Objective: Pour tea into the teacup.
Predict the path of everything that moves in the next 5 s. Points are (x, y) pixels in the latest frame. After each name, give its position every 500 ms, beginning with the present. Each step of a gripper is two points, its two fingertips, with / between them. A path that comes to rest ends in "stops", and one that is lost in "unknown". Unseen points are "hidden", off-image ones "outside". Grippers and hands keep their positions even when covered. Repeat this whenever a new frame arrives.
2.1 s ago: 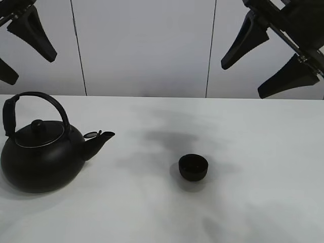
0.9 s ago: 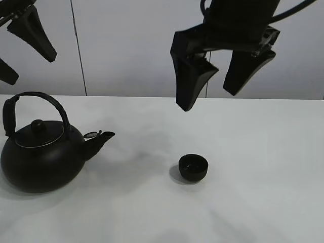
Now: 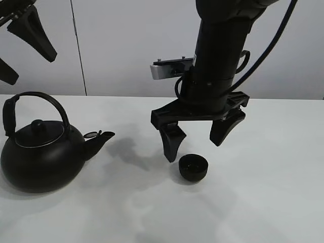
small black teacup: (193, 168) (193, 168) (193, 168) (195, 167) (171, 139) (143, 148) (133, 162) (131, 165) stops
right gripper: (171, 161)/(216, 145) (172, 168)/(216, 154) (173, 176)/(215, 163) (179, 177)/(211, 168) (157, 149)/(186, 141) (129, 158)/(157, 149) (119, 173)/(148, 163) (117, 174)/(148, 163) (127, 152)/(159, 142) (225, 88)/(253, 79) (299, 39)/(323, 30)

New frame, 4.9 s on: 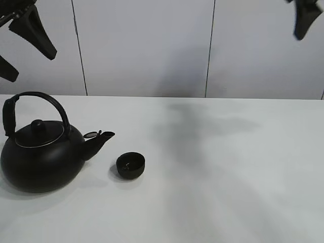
left gripper: (16, 78)/(54, 56) (16, 78)/(54, 56) (16, 78)/(54, 56) (16, 78)/(54, 56) (16, 78)/(54, 56) (16, 77)/(54, 56) (16, 70)/(53, 52) (17, 62)/(53, 47) outside outside outside

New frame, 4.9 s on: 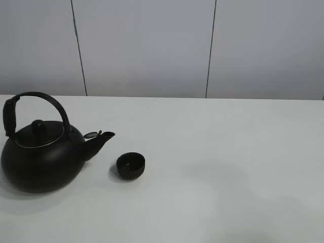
black teapot with arched handle: (47, 150) (47, 150) (47, 150) (47, 150) (46, 151) (45, 151) (44, 150) (43, 145) (41, 140) (63, 132) (67, 126)
left gripper: outside outside (14, 97)/(2, 90) (24, 118)/(8, 109) (23, 121)/(12, 113) (19, 116)/(13, 111) (20, 111)/(14, 106) (17, 104)/(12, 99) (15, 97)/(10, 93) (40, 88)/(35, 84) (43, 82)/(38, 78)

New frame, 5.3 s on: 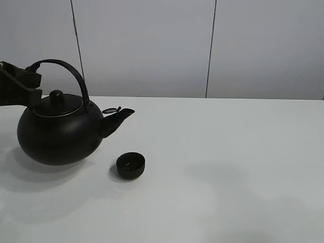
black teapot with arched handle: (64, 124) (59, 127) (59, 135) (56, 133) (53, 132) (51, 132) (51, 132) (53, 131) (58, 130) (63, 128) (48, 124)
left gripper: (40, 80)/(35, 76) (39, 83)/(35, 78) (42, 92)/(37, 87) (42, 89)/(37, 84) (42, 87)/(37, 83) (42, 87)/(37, 83) (42, 87)/(37, 83) (42, 87)/(37, 82) (42, 86)/(37, 82) (42, 86)/(37, 81) (19, 86)/(14, 81)

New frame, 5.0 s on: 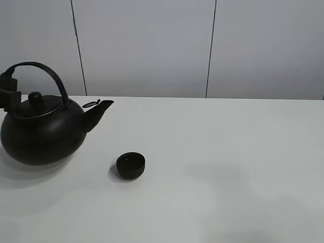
black teapot with arched handle: (47, 124) (40, 137) (42, 144) (45, 151) (47, 155) stops
left gripper: (17, 86)/(12, 82) (6, 97)/(1, 93) (13, 104)/(8, 99) (20, 110)/(14, 105) (17, 117)/(12, 110) (3, 123)/(1, 112) outside outside outside outside outside

